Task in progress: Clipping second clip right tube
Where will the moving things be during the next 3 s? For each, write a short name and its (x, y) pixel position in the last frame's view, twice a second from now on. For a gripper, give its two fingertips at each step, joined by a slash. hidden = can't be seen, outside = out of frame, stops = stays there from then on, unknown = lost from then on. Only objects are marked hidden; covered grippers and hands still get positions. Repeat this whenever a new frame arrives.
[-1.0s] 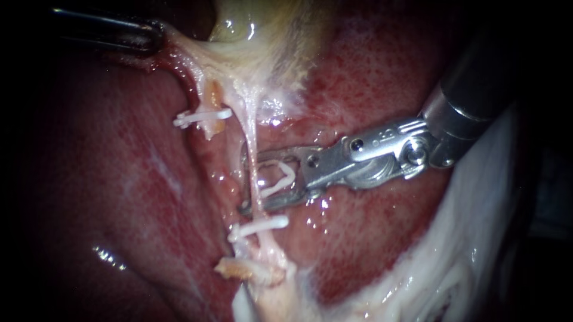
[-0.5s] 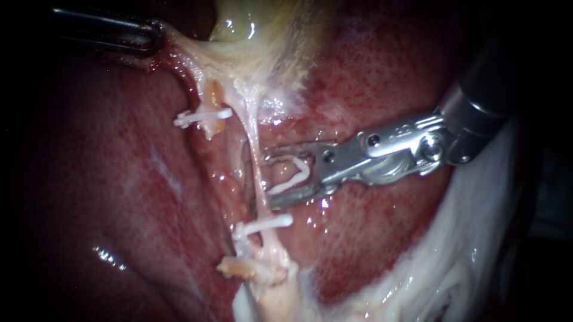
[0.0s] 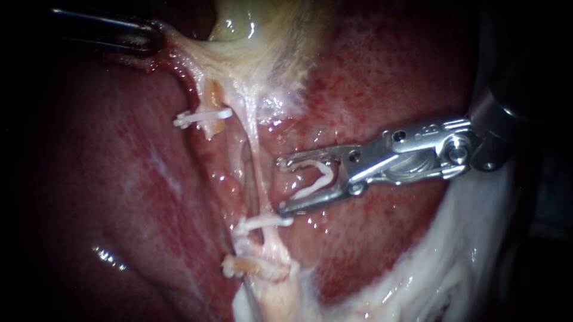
white surgical clip: (312, 179) (289, 195) (265, 211) (254, 225) (250, 235) (245, 229) (244, 230)
right gripper: (277, 164)/(280, 211) (253, 181)/(257, 227) (229, 199)/(235, 242) (217, 216)/(224, 259) (212, 228)/(220, 268) (208, 223)/(214, 251) (207, 230)/(212, 241)

